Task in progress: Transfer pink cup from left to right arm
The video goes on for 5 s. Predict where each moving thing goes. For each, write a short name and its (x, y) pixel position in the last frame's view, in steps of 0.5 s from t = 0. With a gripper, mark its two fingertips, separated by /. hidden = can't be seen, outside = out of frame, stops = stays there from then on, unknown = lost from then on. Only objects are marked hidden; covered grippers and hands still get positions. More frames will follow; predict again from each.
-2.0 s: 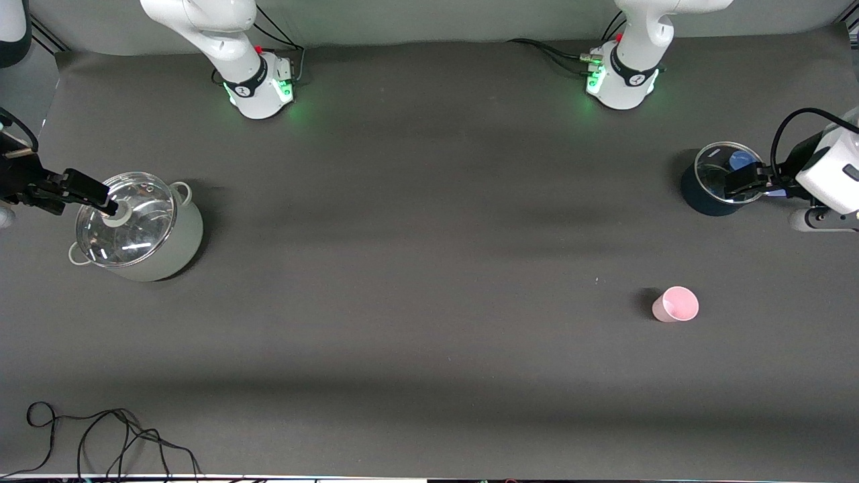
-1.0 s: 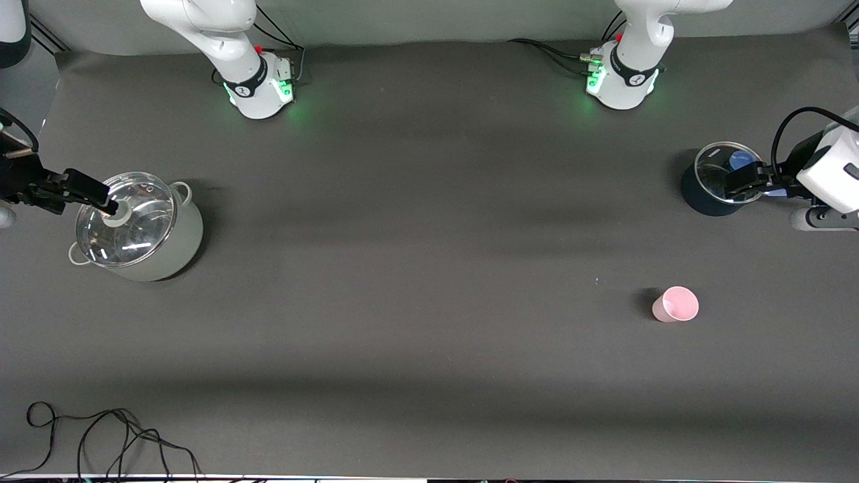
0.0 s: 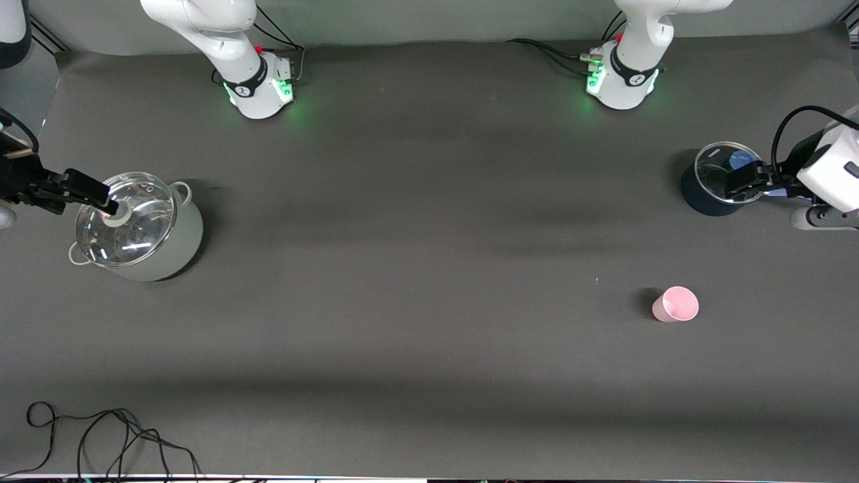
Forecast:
robot's left gripper: (729, 193)/(786, 193) (729, 194)/(786, 193) (729, 194)/(786, 193) (727, 195)/(784, 195) (747, 229)/(800, 234) (752, 262)/(792, 285) (750, 280)/(775, 313) (750, 274)/(768, 310) (716, 272)/(733, 308) (688, 277)/(708, 310) (670, 286)/(691, 318)

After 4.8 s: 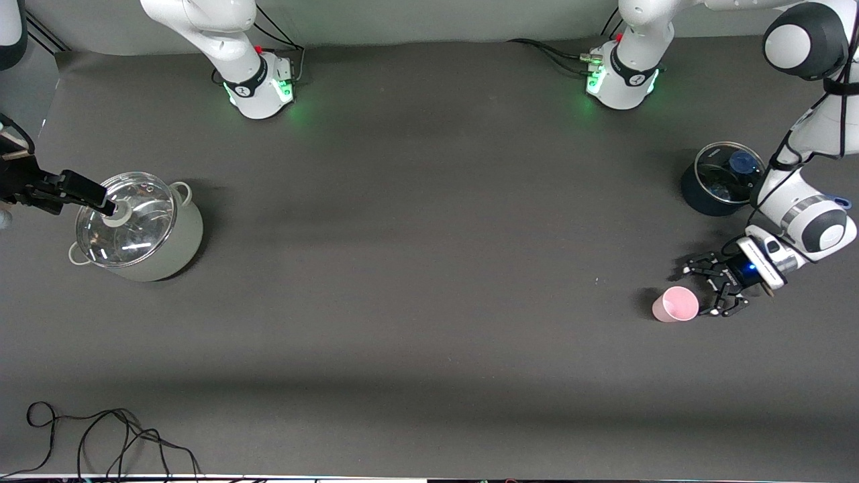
pink cup: (675, 305) (675, 305) (675, 305) (674, 305) (648, 327) (563, 317) (490, 267) (429, 211) (397, 176) stops
robot's left gripper: (677, 282)/(698, 315) (664, 290)/(686, 322) (652, 298)/(672, 327) (652, 303)/(667, 325) (630, 322)/(647, 346) (542, 316)/(560, 340) (457, 253)/(474, 280) (411, 204)/(424, 234) (383, 174)/(394, 203) (385, 180)/(398, 209) (387, 182)/(400, 211)
robot's right gripper: (62, 210)/(111, 211) (62, 210)/(111, 211) (62, 210)/(111, 211) (62, 210)/(111, 211) (62, 210)/(111, 211) (63, 210)/(111, 211) (76, 209)/(121, 215) (179, 181)/(215, 203) (299, 151)/(326, 186) (360, 124)/(388, 160) (375, 133)/(397, 160)

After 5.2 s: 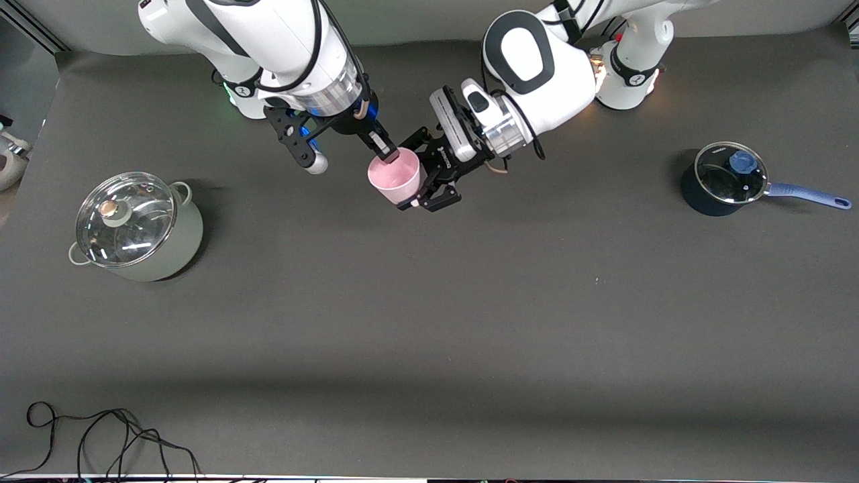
pink cup: (395, 176) (392, 174) (396, 174) (381, 188) (294, 206) (230, 237) (212, 266) (229, 281) (238, 289) stops
robot's left gripper: (385, 179)/(397, 208) (384, 177)/(395, 206) (389, 175)/(407, 216) (413, 206)/(435, 247) (459, 249)/(483, 289) (475, 248)/(496, 289) (494, 236)/(507, 280) (558, 201)/(564, 241) (634, 191)/(656, 219) (691, 202)/(734, 219) (714, 198)/(767, 198)
robot's right gripper: (381, 143)/(393, 158) (387, 153)/(389, 155) (384, 155)/(385, 157) (369, 170)/(370, 171) (278, 193)/(280, 195) (199, 230)/(202, 231) (192, 268)/(194, 268) (220, 281)/(222, 281) (205, 279)/(222, 282) (123, 218)/(166, 224) (74, 193)/(122, 201)

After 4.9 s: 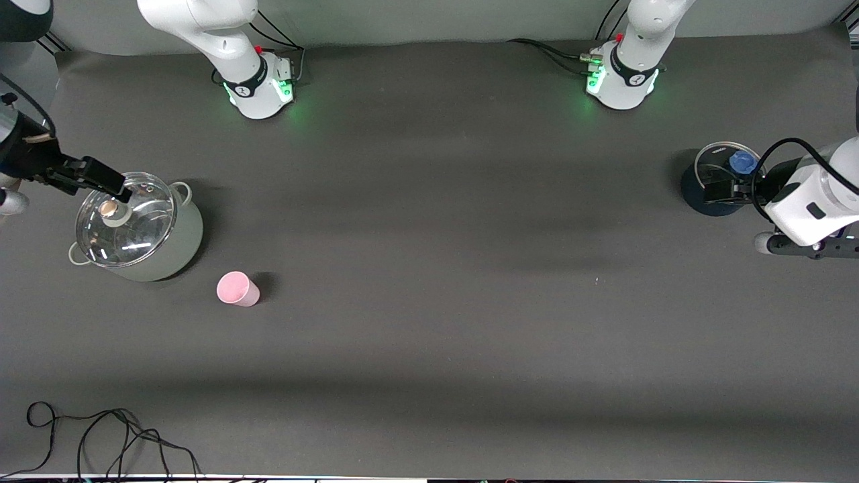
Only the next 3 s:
robot's left gripper: (708, 197)/(761, 199) (736, 201)/(788, 199) (737, 209)/(788, 207) (721, 222)/(773, 220) (728, 207)/(784, 204) (706, 197)/(761, 196) (712, 196)/(767, 196)
robot's right gripper: (79, 191)/(127, 198) (75, 199)/(122, 207) (62, 209)/(112, 211) (36, 207)/(88, 210) (53, 194)/(103, 196) (59, 196)/(109, 197) (61, 198)/(110, 200)

